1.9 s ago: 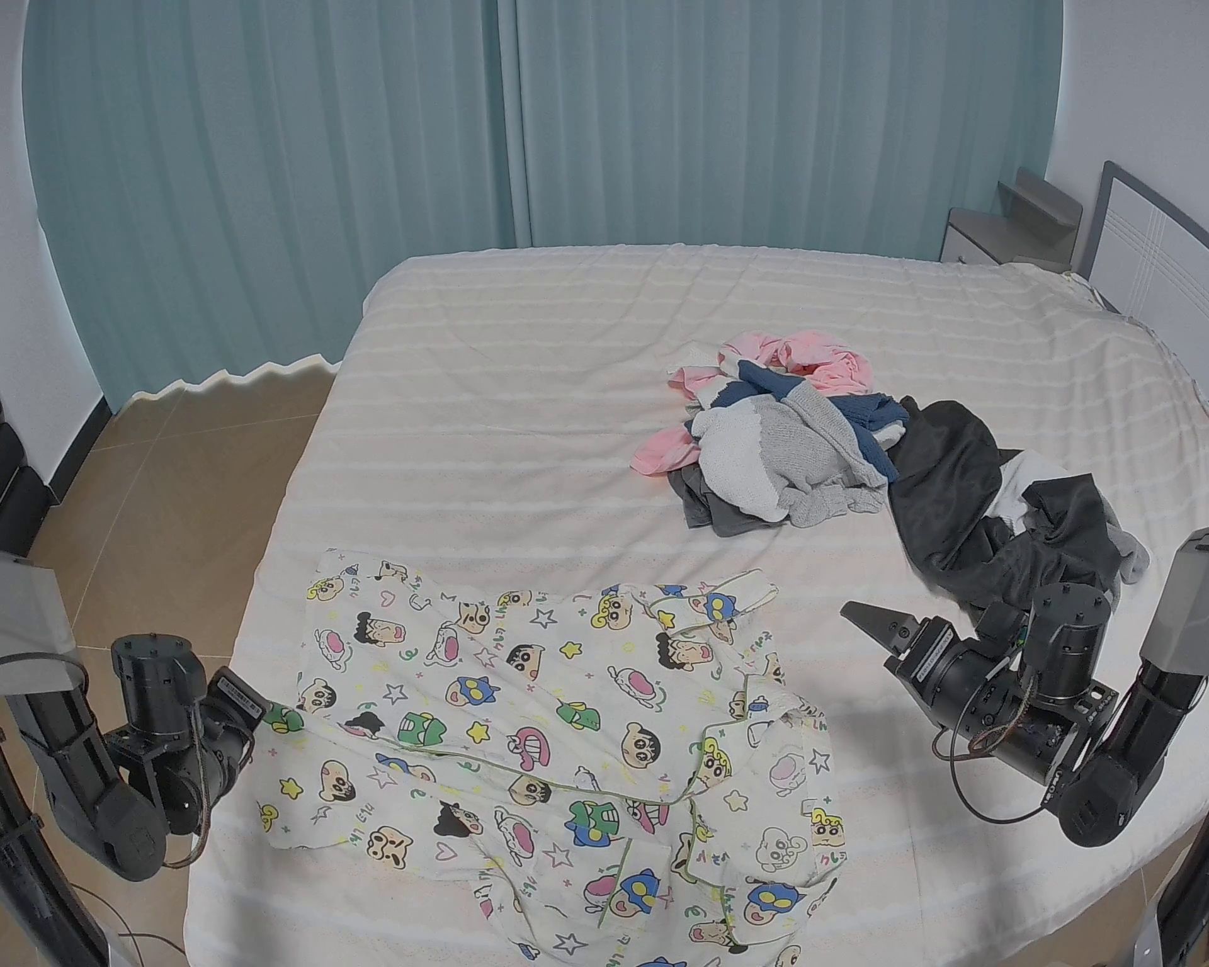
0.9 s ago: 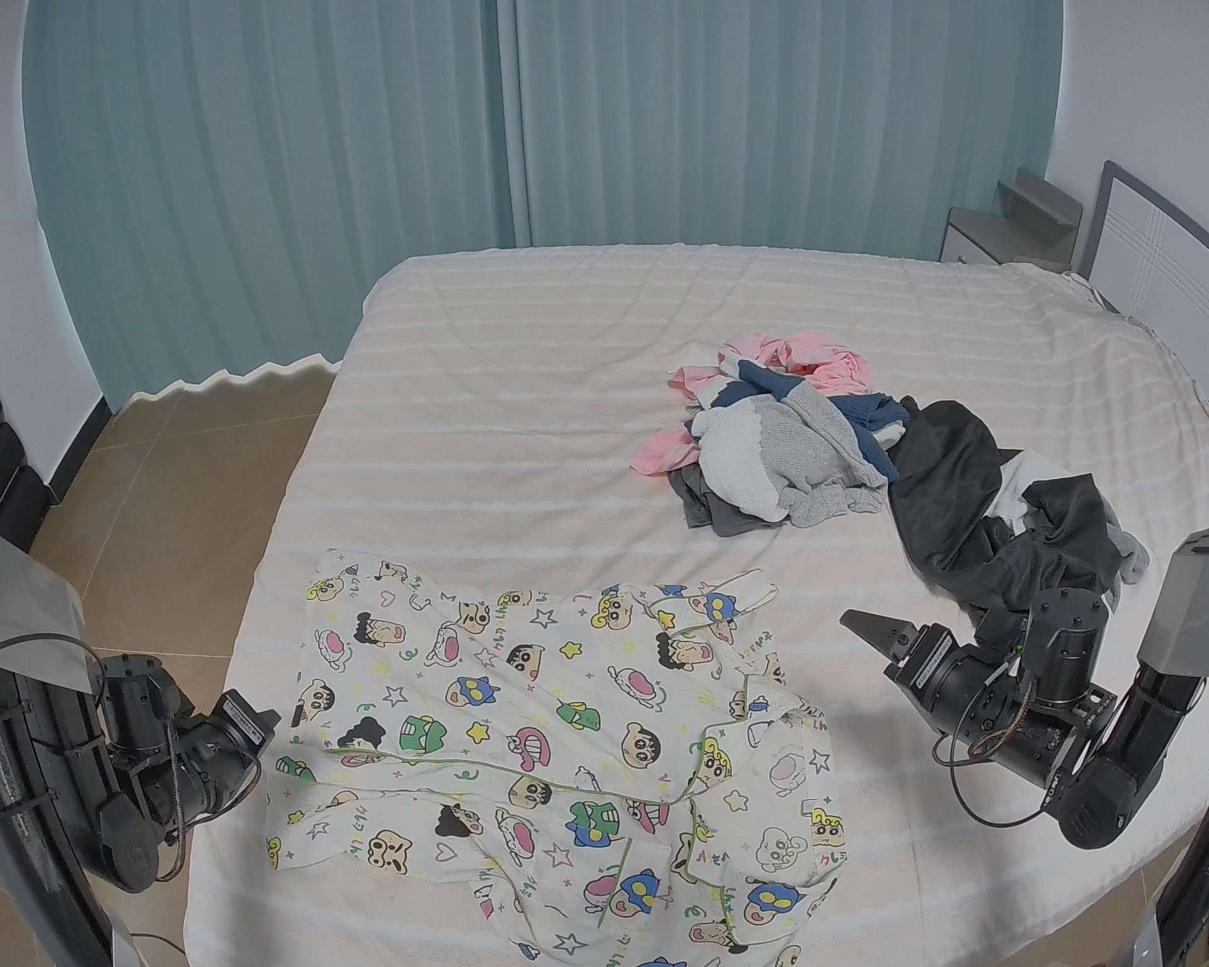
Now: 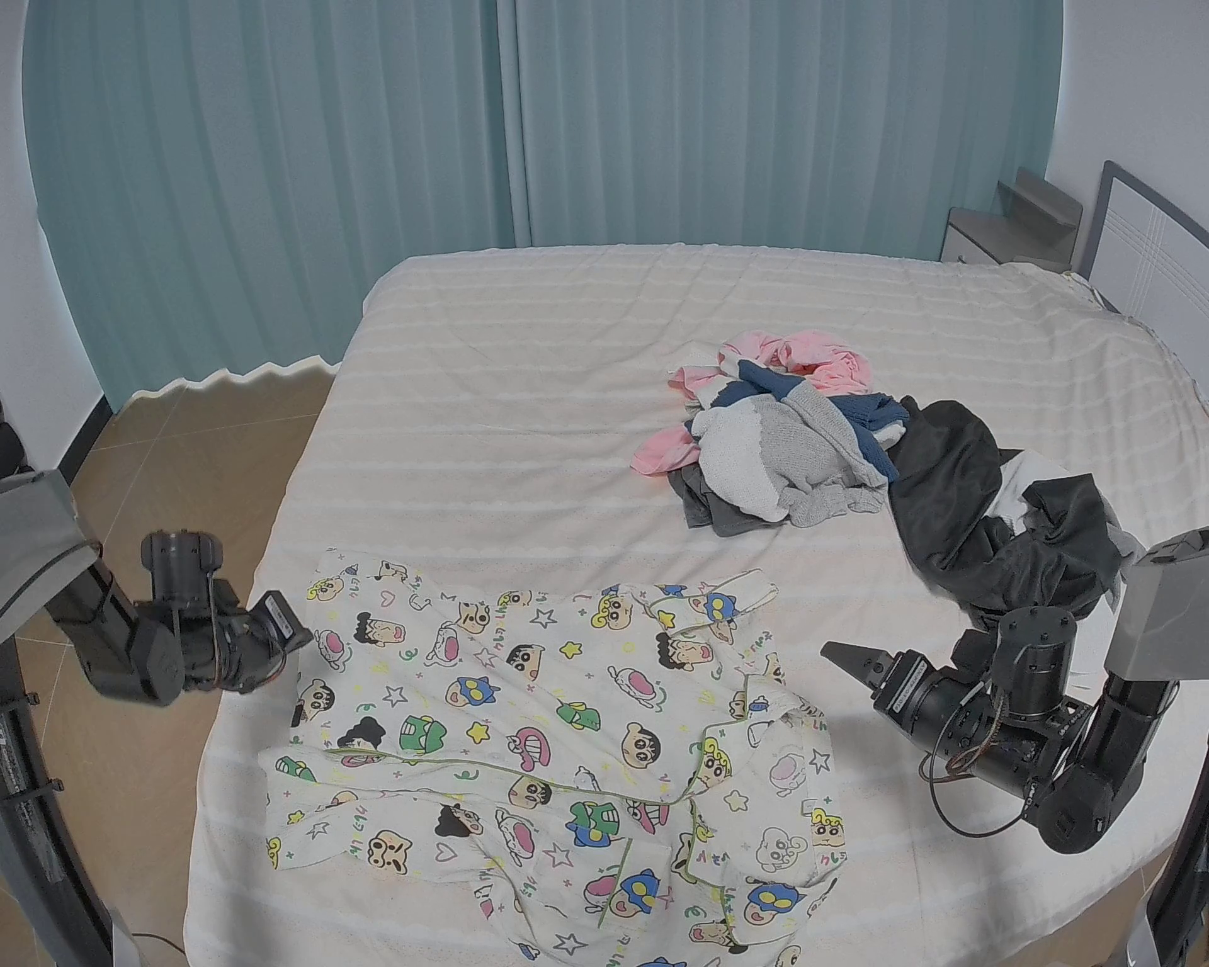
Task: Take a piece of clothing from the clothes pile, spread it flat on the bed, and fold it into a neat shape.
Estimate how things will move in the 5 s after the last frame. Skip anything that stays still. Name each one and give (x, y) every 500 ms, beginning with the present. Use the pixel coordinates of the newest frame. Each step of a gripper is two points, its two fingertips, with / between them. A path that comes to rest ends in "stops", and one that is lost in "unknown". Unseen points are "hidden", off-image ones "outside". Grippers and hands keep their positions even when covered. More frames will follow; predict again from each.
robot's left gripper: (302, 635)/(305, 632) (308, 579)/(313, 574) (282, 603)/(336, 565) (301, 620)/(352, 582) (326, 612)/(339, 601) (310, 573)/(312, 571) (294, 552)/(311, 538) (256, 606)/(304, 562) (255, 735)/(294, 672) (243, 750)/(273, 674) (241, 760)/(277, 689)
robot's right gripper: (828, 639)/(875, 684) (789, 645)/(844, 679) stops

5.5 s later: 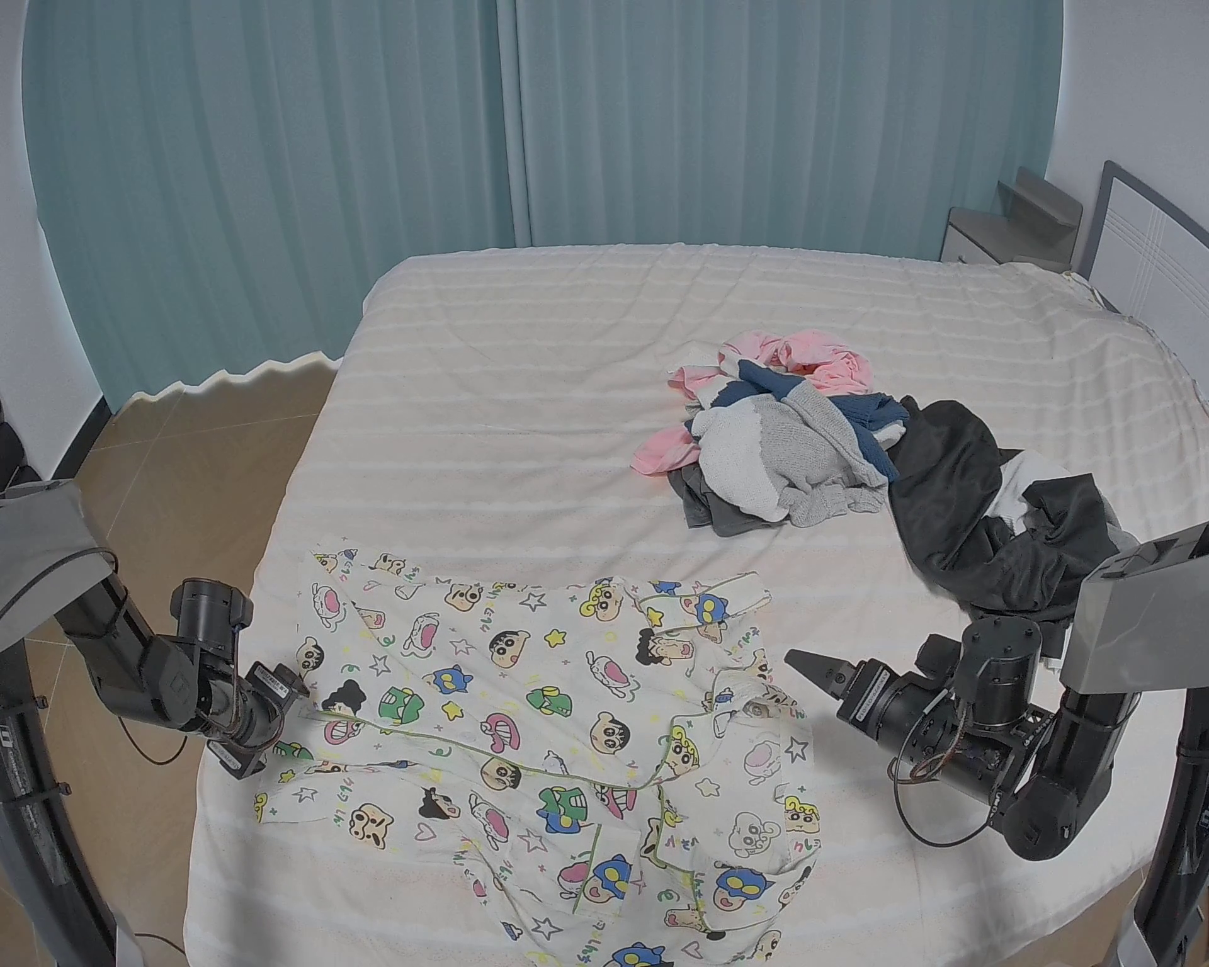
robot's left gripper: (261, 760)/(301, 693) (288, 728)/(292, 723) (277, 693)/(279, 690) (277, 650)/(279, 646) (277, 647)/(281, 641) (261, 676)/(296, 602) (231, 690)/(253, 601) (210, 705)/(226, 612) stops
robot's right gripper: (792, 646)/(843, 684) (792, 645)/(843, 683) (792, 645)/(844, 683) (792, 644)/(843, 682) (794, 642)/(845, 680) (774, 611)/(828, 652) (724, 549)/(781, 595) (720, 560)/(773, 608) (704, 550)/(755, 595) (729, 553)/(731, 555) (732, 516)/(739, 522)

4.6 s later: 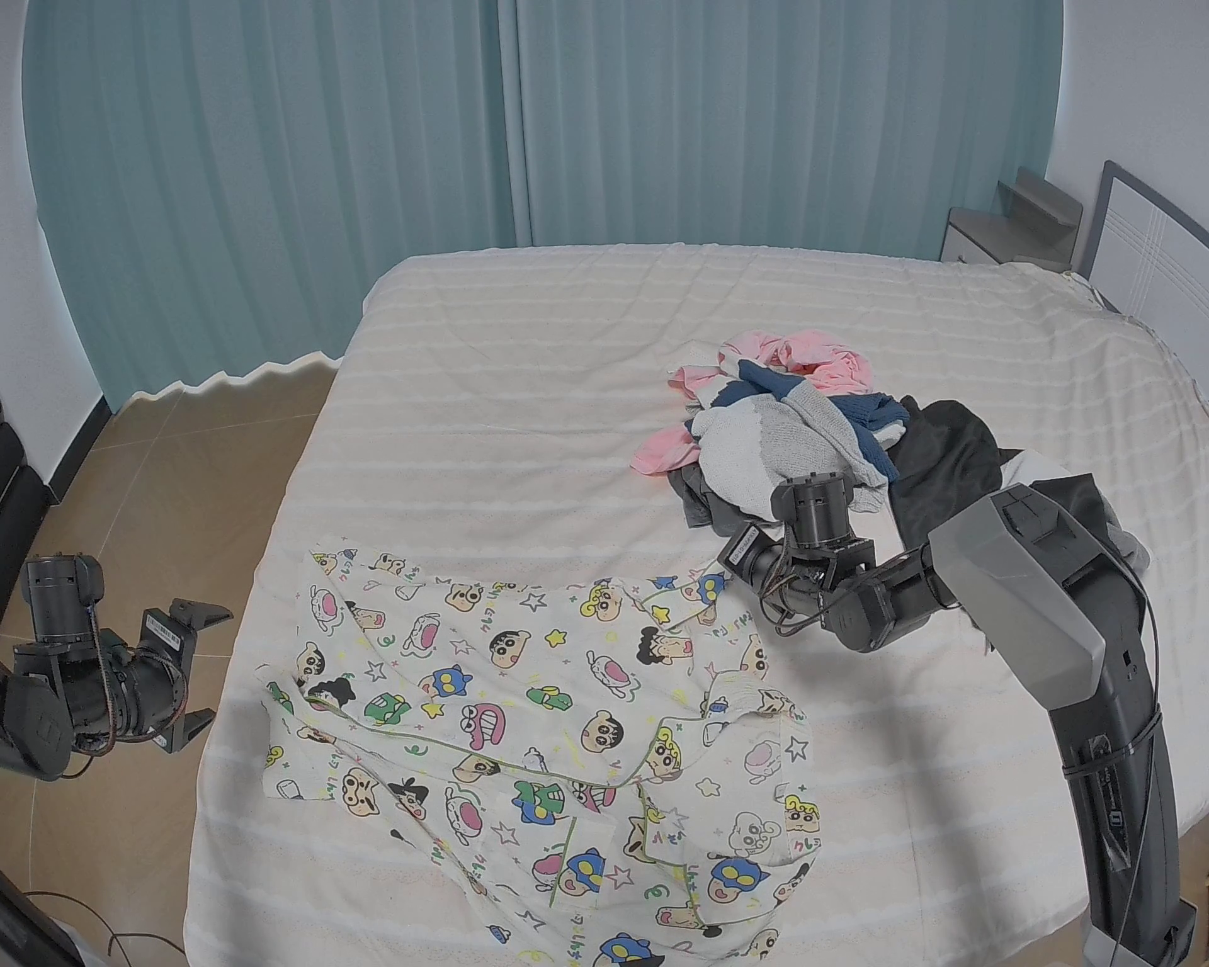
robot's left gripper: (208, 709)/(223, 616) (211, 712)/(226, 620) (214, 716)/(229, 625) (215, 718)/(230, 627) (216, 721)/(232, 630) (217, 721)/(232, 631) (218, 723)/(234, 633) (218, 724)/(234, 634) (219, 725)/(235, 635) (218, 721)/(233, 631) (227, 727)/(242, 638)
robot's right gripper: (728, 548)/(730, 551) (731, 510)/(752, 527) (705, 481)/(758, 538) (644, 551)/(704, 611) (623, 564)/(684, 621) (609, 558)/(668, 614) (646, 589)/(703, 641) (636, 567)/(694, 622) (622, 537)/(681, 597) (638, 548)/(701, 605) (688, 608)/(767, 658)

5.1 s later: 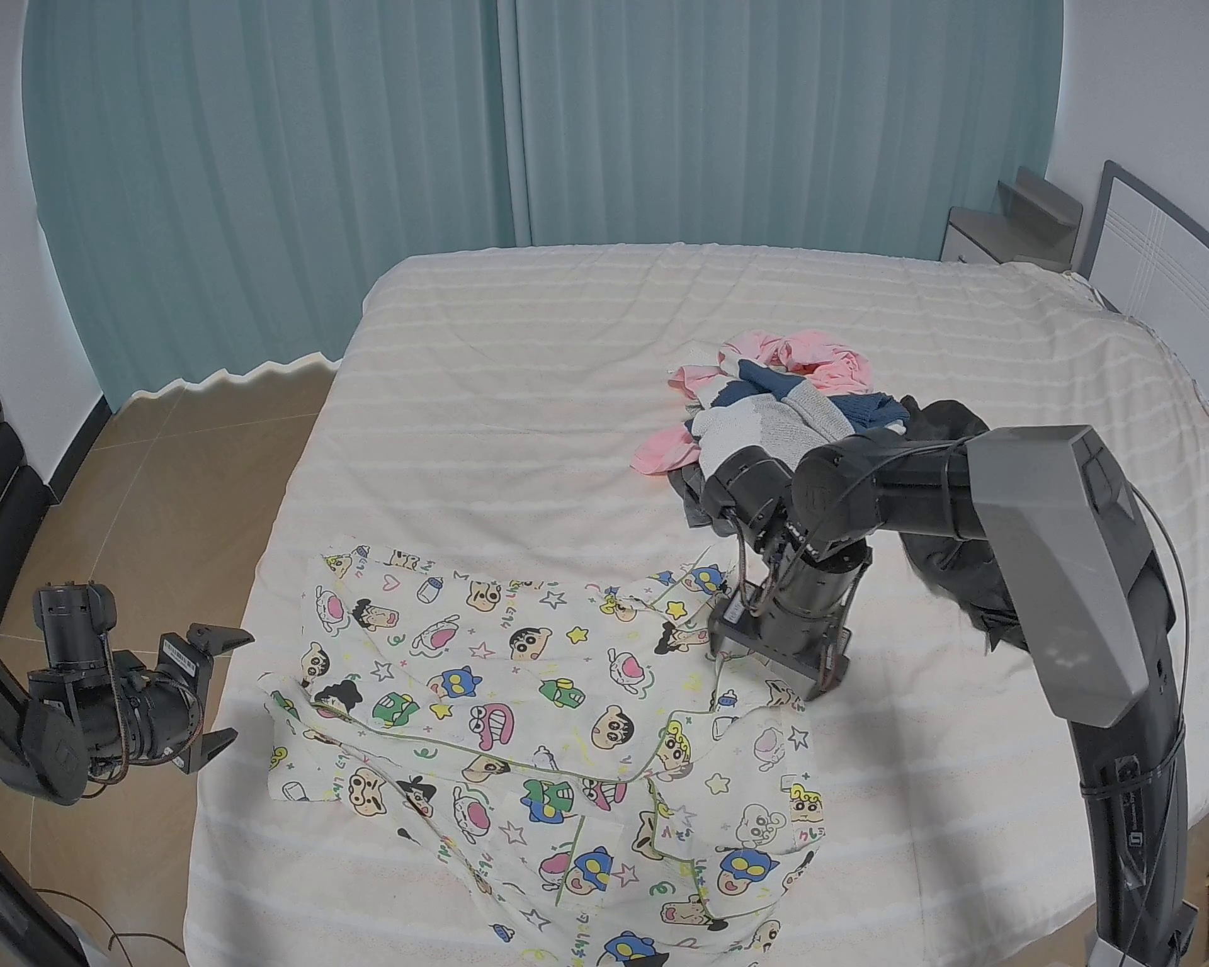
robot's left gripper: (230, 728)/(244, 639) (235, 736)/(249, 648) (240, 738)/(255, 653) (241, 738)/(258, 654) (242, 740)/(260, 656) (242, 739)/(263, 658) (220, 713)/(243, 637) (205, 725)/(228, 656) (207, 728)/(229, 660) (211, 736)/(236, 671) (211, 736)/(236, 671)
robot's right gripper: (716, 643)/(800, 686) (800, 647)/(909, 684) (1017, 555)/(1128, 625) outside outside (973, 742)/(1025, 754) (851, 873)/(913, 857) (808, 824)/(867, 818) (772, 766)/(830, 768) (753, 750)/(811, 754) (798, 730)/(800, 731)

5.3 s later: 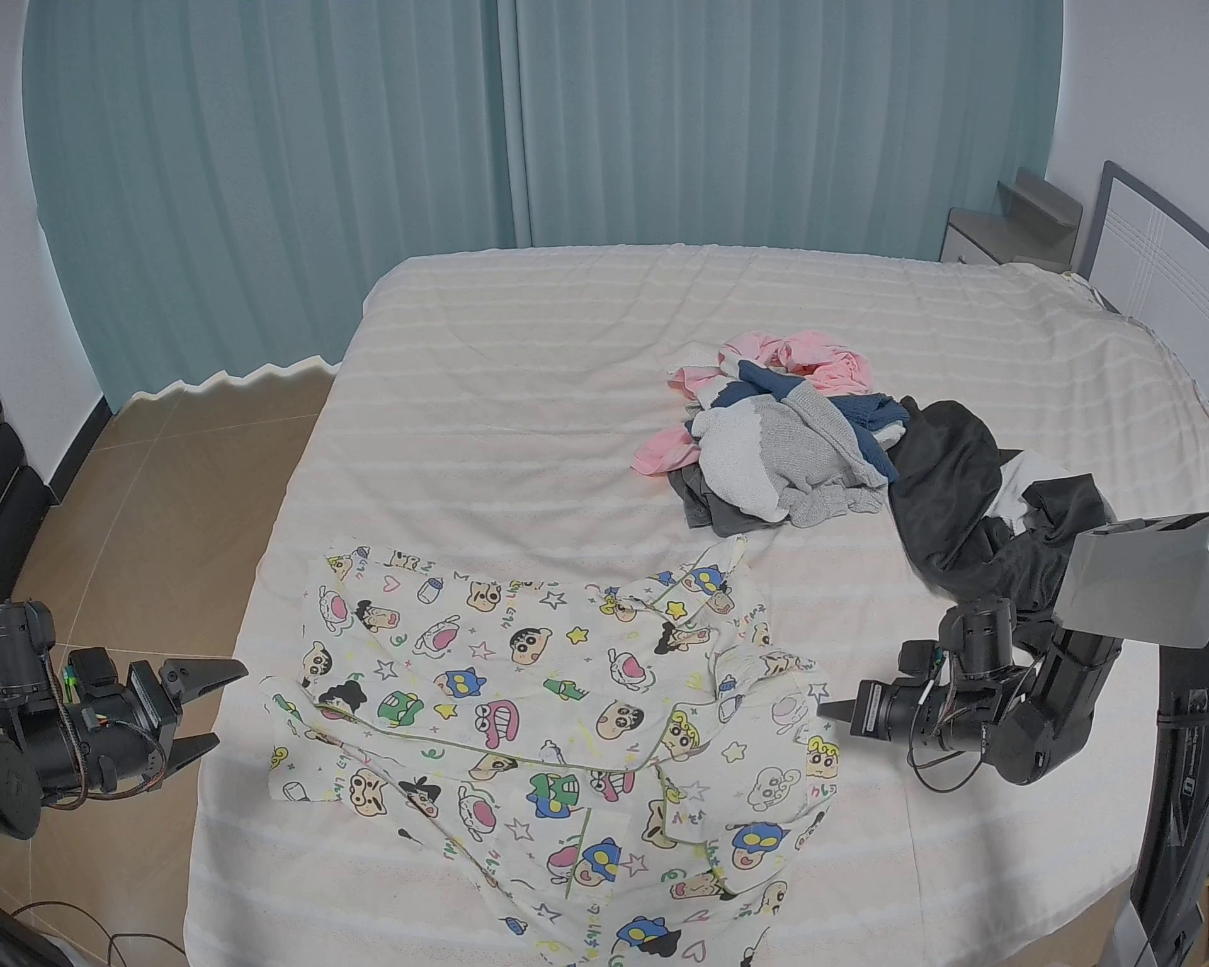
cartoon print pajama shirt: (572, 731) (586, 729) (599, 723) (601, 721) (602, 717) (601, 712) (595, 650) (593, 635) (591, 620) (589, 608) (595, 610)
robot's left gripper: (211, 736)/(236, 671) (212, 737)/(237, 672) (213, 740)/(239, 675) (219, 752)/(247, 691) (238, 765)/(268, 704) (251, 774)/(281, 710) (254, 777)/(284, 713) stops
robot's right gripper: (821, 699)/(824, 700) (845, 660)/(847, 661) (864, 626)/(866, 627) (868, 602)/(883, 610) (815, 644)/(869, 679) (798, 731)/(864, 761) (805, 761)/(872, 788) (738, 795)/(810, 815) (716, 777)/(789, 799) (697, 776)/(754, 791) (755, 797)/(759, 798)

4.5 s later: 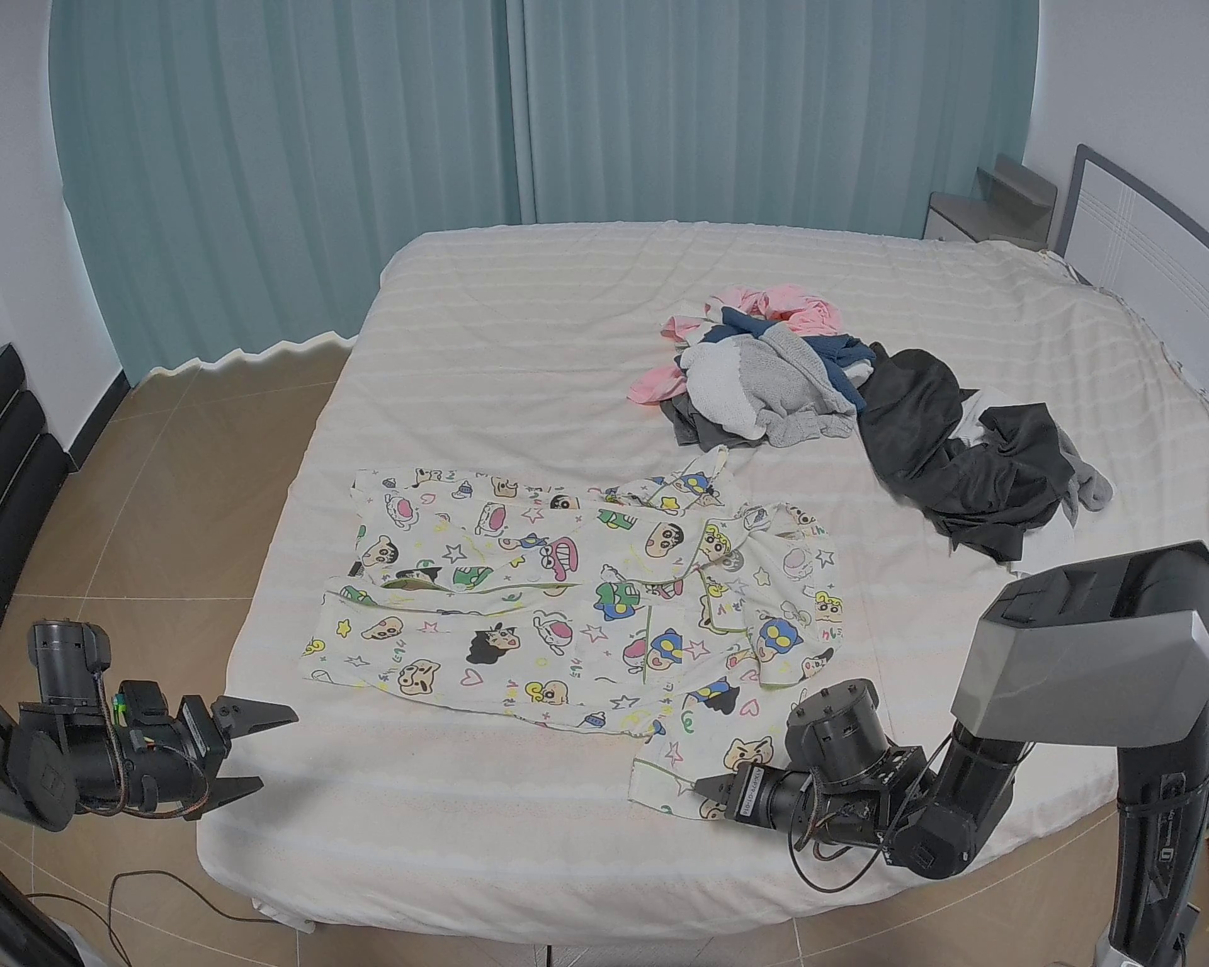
cartoon print pajama shirt: (589, 608) (595, 610) (605, 618) stops
robot's left gripper: (257, 779)/(287, 716) (257, 781)/(287, 718) (268, 796)/(313, 736) (333, 749)/(381, 678) (335, 709)/(381, 642) (337, 688)/(378, 629) (349, 673)/(352, 669) (311, 713)/(314, 709) (302, 711)/(310, 701) (296, 686)/(347, 630) (312, 694)/(364, 646)
robot's right gripper: (697, 776)/(754, 791) (755, 797)/(759, 798) (791, 819)/(794, 820) (800, 816)/(804, 817) (801, 813)/(805, 814) (798, 802)/(802, 804) (799, 800)/(803, 802) (810, 809)/(814, 810) stops

